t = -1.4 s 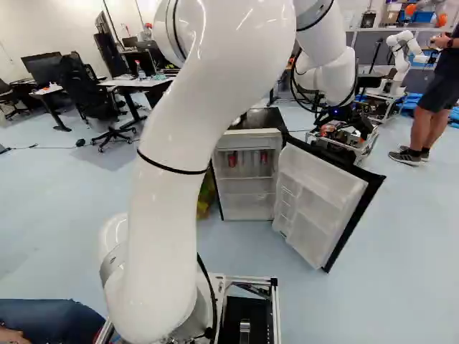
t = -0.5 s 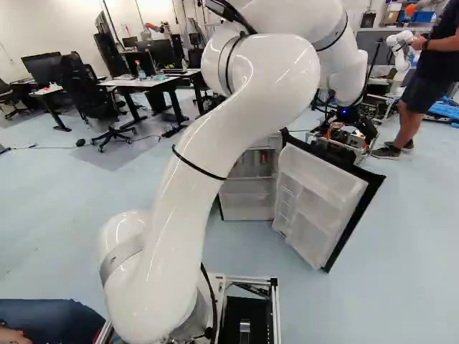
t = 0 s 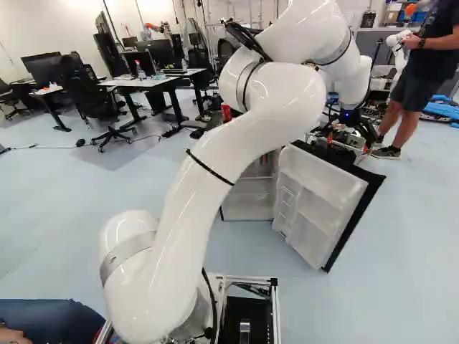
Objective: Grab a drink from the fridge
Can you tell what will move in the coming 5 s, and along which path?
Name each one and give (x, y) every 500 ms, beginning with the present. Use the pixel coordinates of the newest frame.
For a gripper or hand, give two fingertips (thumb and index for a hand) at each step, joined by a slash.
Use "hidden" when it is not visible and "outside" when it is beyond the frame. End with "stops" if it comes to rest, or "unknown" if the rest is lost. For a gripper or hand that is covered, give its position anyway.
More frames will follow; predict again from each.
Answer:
black mini fridge door: (324, 201) (324, 201) (324, 201) (324, 201) (321, 203) (310, 207) (296, 209) (284, 209) (272, 208) (260, 207) (255, 204)
robot gripper: (328, 143)/(364, 153) (327, 146)/(362, 157) (326, 149)/(360, 162) (325, 152)/(357, 167) (320, 154)/(355, 172) (316, 161)/(351, 179) (308, 171)/(344, 186) (296, 174)/(330, 188) (284, 177)/(317, 191) (272, 180)/(304, 193) (259, 181)/(291, 191)
human hand on the left: (406, 37)/(402, 40) (401, 36)/(397, 39) (397, 34)/(391, 38) (393, 34)/(388, 37) (394, 34)/(389, 37) stops

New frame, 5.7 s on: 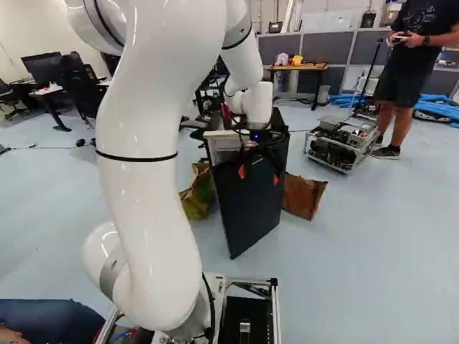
black mini fridge door: (249, 195) (247, 190) (246, 186) (245, 184) (245, 182) (245, 180) stops
robot gripper: (242, 178)/(275, 186) (234, 173)/(265, 178) (228, 169)/(258, 171) (226, 165)/(255, 165) (225, 161)/(253, 161) (224, 157)/(252, 157) (225, 153)/(252, 153) (226, 151)/(253, 150) (226, 151)/(253, 150) (225, 154)/(253, 153) (223, 156)/(253, 156)
human hand on the right: (408, 32)/(400, 39) (409, 31)/(402, 38) (413, 32)/(407, 40) (427, 37)/(423, 45) (446, 45)/(444, 52) (457, 49)/(458, 56) outside outside outside outside outside

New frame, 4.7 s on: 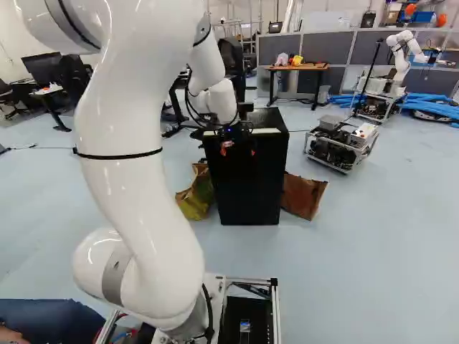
robot gripper: (224, 156)/(253, 155) (222, 156)/(253, 156) (220, 150)/(250, 149) (214, 138)/(244, 135) (212, 128)/(242, 125) (212, 126)/(242, 124) (213, 124)/(242, 122) (214, 123)/(242, 120) (214, 121)/(241, 119) stops

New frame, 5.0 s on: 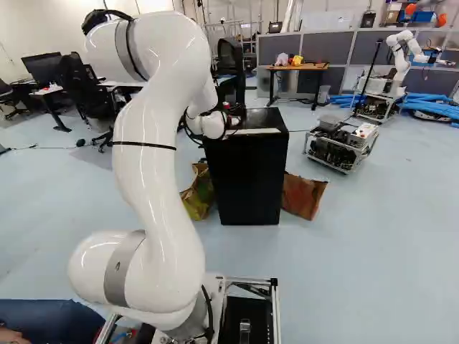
red soda can: (227, 113) (227, 113) (227, 113) (227, 113) (227, 112) (227, 109) (227, 104) (226, 102) (226, 102) (223, 106) (220, 113)
robot gripper: (216, 119)/(241, 118) (216, 117)/(240, 115) (216, 115)/(240, 114) (219, 114)/(237, 114) (221, 114)/(234, 113) (222, 111)/(232, 111) (222, 105)/(232, 105) (221, 103)/(232, 103) (221, 104)/(231, 104) (218, 108)/(229, 108) (214, 114)/(227, 114)

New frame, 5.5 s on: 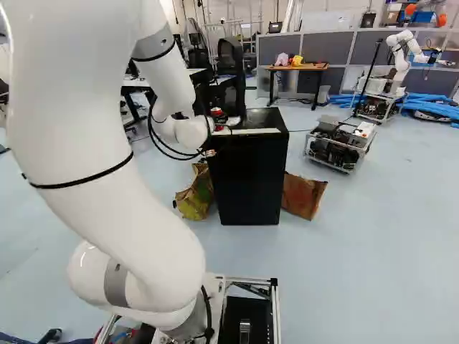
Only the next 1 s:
red soda can: (217, 119) (214, 133) (212, 146)
robot gripper: (211, 120)/(224, 120) (207, 135)/(222, 134) (204, 148)/(220, 147)

